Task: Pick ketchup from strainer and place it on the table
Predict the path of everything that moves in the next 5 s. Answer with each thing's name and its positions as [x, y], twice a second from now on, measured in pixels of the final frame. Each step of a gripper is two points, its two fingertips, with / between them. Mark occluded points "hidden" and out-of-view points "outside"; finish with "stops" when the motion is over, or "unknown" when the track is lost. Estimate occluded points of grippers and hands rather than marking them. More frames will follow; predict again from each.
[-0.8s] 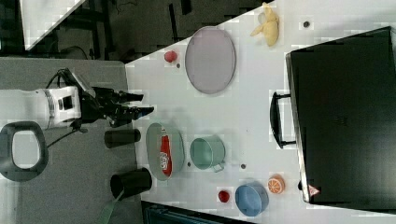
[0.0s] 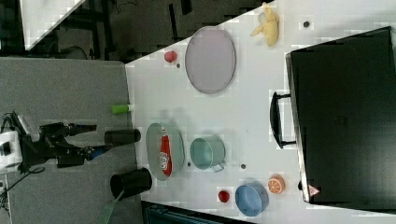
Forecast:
red ketchup bottle: [165, 154] [165, 154] [165, 154] [165, 154] [165, 154] [164, 152] [162, 149] [147, 140] [131, 131] [115, 121] [158, 98]
black robot gripper: [97, 127]/[111, 147] [100, 147]/[113, 156] [115, 158]/[126, 160] [138, 160]/[148, 160] [157, 162]/[166, 162] [163, 160]/[170, 160] [163, 156]/[168, 156] [148, 148]/[154, 149] [131, 140]/[138, 141] [115, 132]/[123, 133] [154, 114]/[161, 116]

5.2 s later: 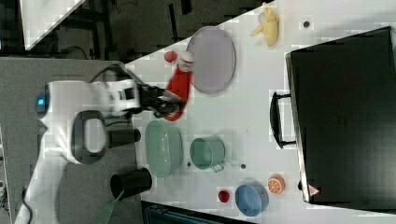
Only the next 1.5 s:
red ketchup bottle: [179, 88] [206, 106] [229, 120] [238, 124]
black robot gripper: [173, 106]/[180, 108] [200, 120]/[206, 123] [220, 131]/[227, 136] [227, 136]/[236, 141]

